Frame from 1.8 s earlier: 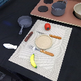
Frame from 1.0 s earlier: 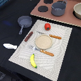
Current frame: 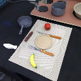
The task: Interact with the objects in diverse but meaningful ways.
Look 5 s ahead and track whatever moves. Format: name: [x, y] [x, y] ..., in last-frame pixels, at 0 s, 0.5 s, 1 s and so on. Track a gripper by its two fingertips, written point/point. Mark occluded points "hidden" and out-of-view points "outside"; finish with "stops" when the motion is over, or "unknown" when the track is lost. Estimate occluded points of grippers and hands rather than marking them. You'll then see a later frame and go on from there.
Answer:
red tomato: [48, 27] [48, 27] [48, 27] [48, 27] [48, 27] [48, 27] [48, 27] [51, 25] [52, 23] [49, 27] [45, 34]
gripper: [38, 7]/[45, 2] [42, 12]/[52, 8] [43, 17]/[54, 14] [43, 21]/[52, 19] [43, 26]/[52, 23] [42, 28]/[51, 26] [45, 28]/[51, 26] [48, 26]/[54, 25] [49, 22]/[57, 21] [44, 27]/[52, 27] [41, 33]/[49, 33]

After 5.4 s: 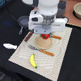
red tomato: [45, 35] [45, 37] [45, 39] [44, 40] [44, 40] hidden hidden hidden [44, 40] stops
gripper: [42, 35]/[50, 35] [41, 37]/[49, 38] [42, 38]/[49, 38] [40, 38]/[51, 39] [41, 37]/[54, 38] [37, 38]/[52, 39] [31, 48]/[45, 44] [25, 58]/[38, 53] [25, 61]/[37, 56] [26, 62]/[37, 56] [24, 62]/[36, 57]

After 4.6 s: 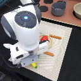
yellow banana: [33, 61] [33, 61] [33, 62] [40, 59] [49, 48] [56, 39] [59, 32] [62, 26] [60, 24] [56, 25] [53, 27]
gripper: [26, 62]/[37, 56] [24, 62]/[36, 57] [30, 60]/[33, 59] [35, 59]/[38, 57] [44, 47]/[47, 45] [51, 37]/[54, 36] [56, 30]/[58, 28] [59, 23]/[61, 22] [57, 22]/[59, 20] [53, 24]/[54, 23] [50, 27]/[52, 25]

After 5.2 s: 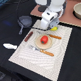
brown sausage: [29, 37] [29, 37] [29, 37] [29, 37] [29, 37] [29, 37] [29, 37] [29, 37] [29, 37] [29, 36] [29, 35]
gripper: [50, 27]/[52, 26] [51, 25]/[57, 20] [44, 24]/[51, 19] [37, 27]/[45, 22] [31, 31]/[40, 27] [27, 30]/[39, 29] [25, 31]/[36, 32] [24, 31]/[34, 35] [25, 33]/[35, 37] [26, 35]/[35, 38] [29, 36]/[34, 38]

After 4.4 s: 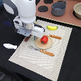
brown sausage: [29, 37] [29, 35] [30, 34] [30, 31] [27, 25] [26, 25] [28, 26] [30, 32] [32, 41] [34, 49] [36, 55]
gripper: [26, 35]/[35, 38] [29, 36]/[34, 38] [31, 37]/[33, 37] [29, 29]/[31, 29] [26, 23]/[29, 24] [25, 23]/[28, 23] [26, 24]/[29, 24] [28, 31]/[31, 30] [30, 40]/[33, 40] [33, 48]/[36, 48] [35, 54]/[37, 54]

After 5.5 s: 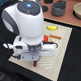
brown sausage: [36, 59] [39, 62] stops
gripper: [35, 58]/[37, 58] [30, 59]/[40, 60] [26, 56]/[41, 56] [21, 51]/[35, 50] [15, 48]/[29, 45] [9, 45]/[23, 42] [5, 44]/[17, 38] [6, 45]/[15, 36] [8, 49]/[15, 39] [8, 49]/[13, 40] [8, 50]/[12, 41]

